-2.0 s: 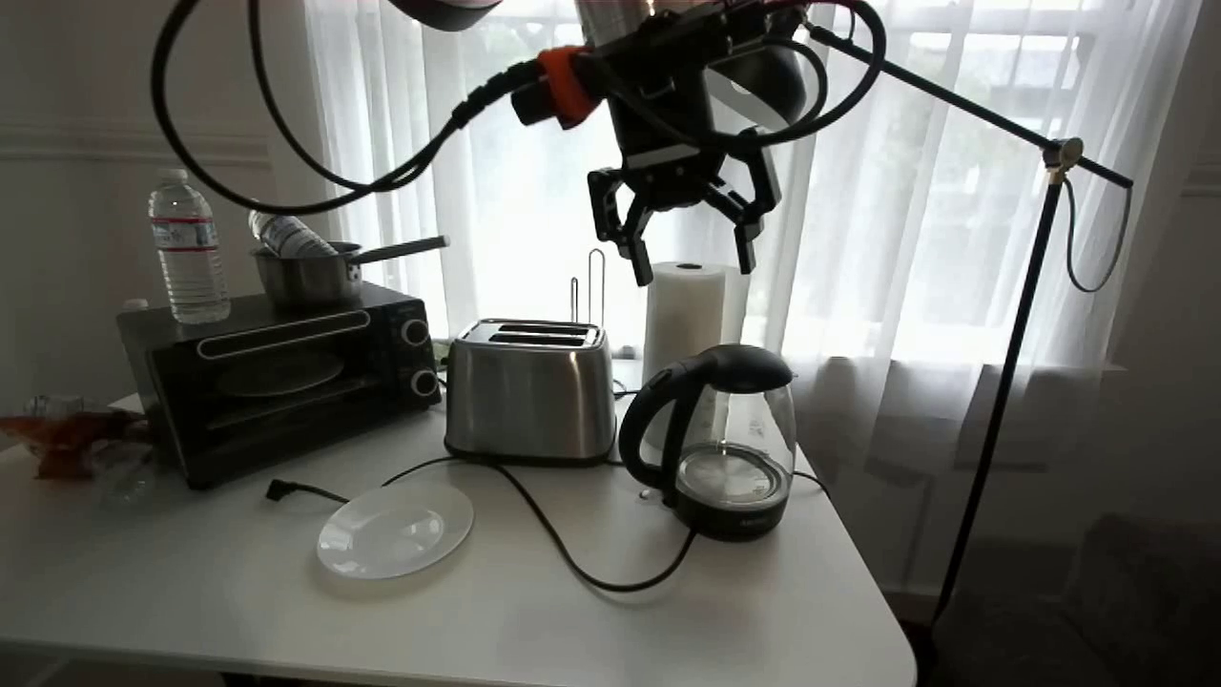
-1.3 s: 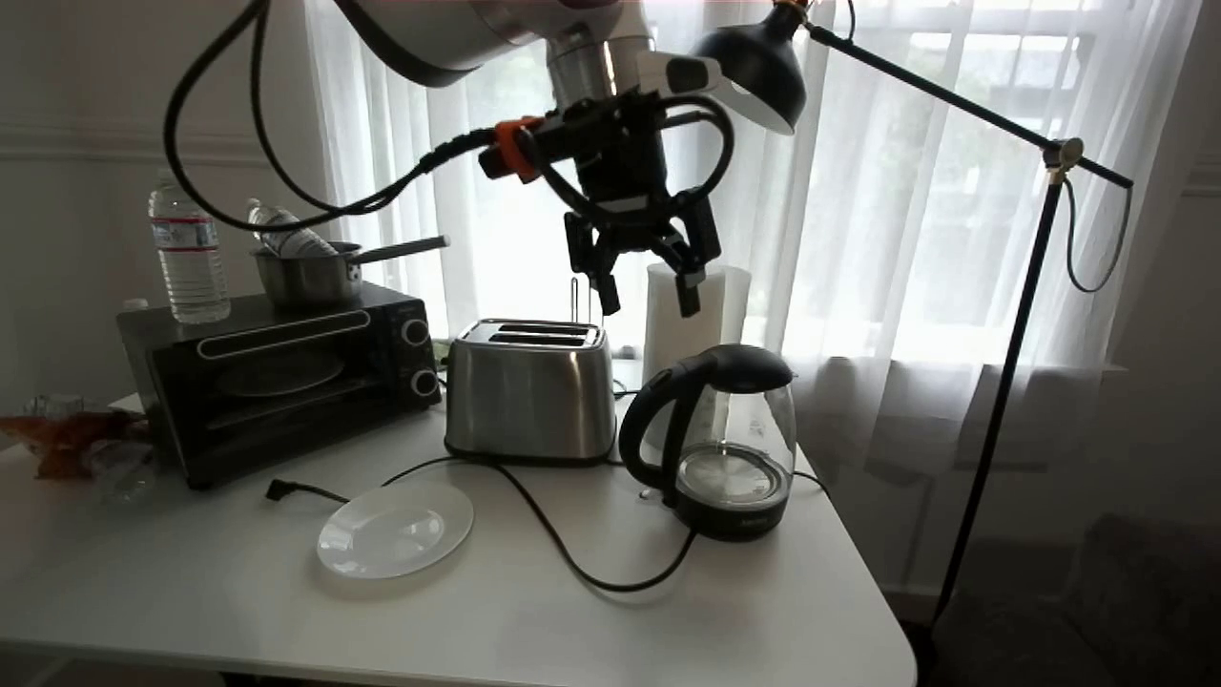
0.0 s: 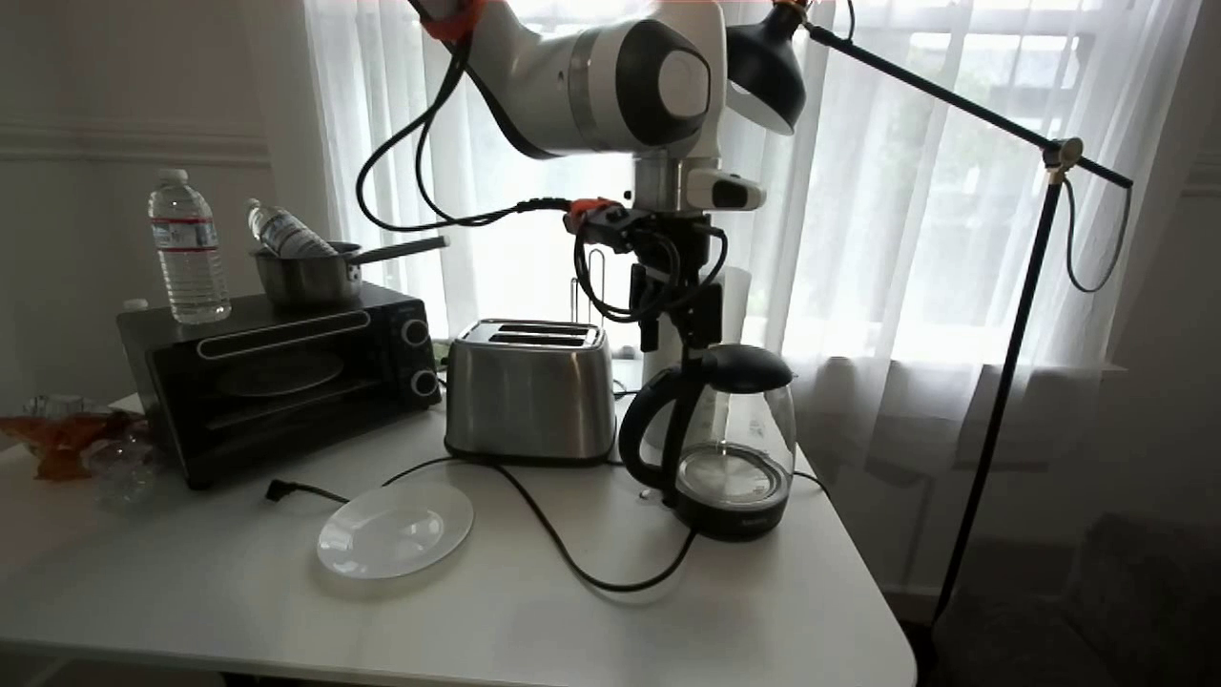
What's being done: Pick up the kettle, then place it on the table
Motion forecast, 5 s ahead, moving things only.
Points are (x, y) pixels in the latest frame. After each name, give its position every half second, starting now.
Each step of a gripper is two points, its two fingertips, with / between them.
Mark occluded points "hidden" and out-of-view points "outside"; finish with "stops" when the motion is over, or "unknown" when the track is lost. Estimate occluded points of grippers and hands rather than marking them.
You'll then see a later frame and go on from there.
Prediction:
glass kettle with black handle: (715, 441) (715, 441) (715, 441) (715, 440) (714, 437) (710, 428) (706, 419) (698, 409) (674, 405) (635, 413) (614, 427)
gripper: (692, 379)/(653, 354) (698, 401)/(662, 377) (699, 409)/(665, 386) (691, 406)/(671, 392) (690, 407)/(674, 395) (700, 396)/(683, 384) (708, 370)/(690, 357) (703, 366)/(684, 353) (681, 350)/(661, 336) (634, 352)/(614, 338) (621, 376)/(600, 362)

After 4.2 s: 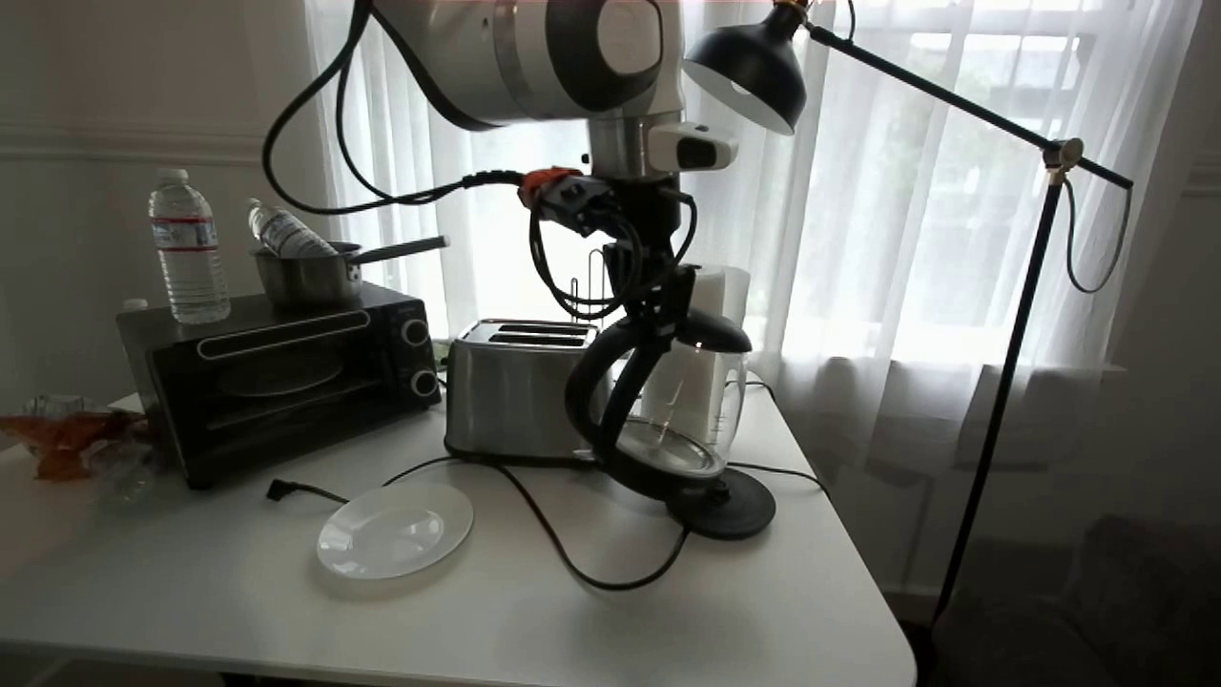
glass kettle with black handle: (660, 405) (619, 419) (612, 432) (606, 446) (602, 453) (600, 454) (599, 454) (603, 452) (600, 451) (589, 452) (589, 452)
gripper: (663, 353)/(643, 339) (620, 361)/(600, 346) (615, 392)/(595, 376) (602, 410)/(582, 393) (589, 422)/(568, 405) (578, 432)/(556, 416) (582, 430)/(558, 416) (587, 428)/(561, 416) (584, 432)/(557, 421) (520, 487)/(491, 473) (505, 494)/(465, 475)

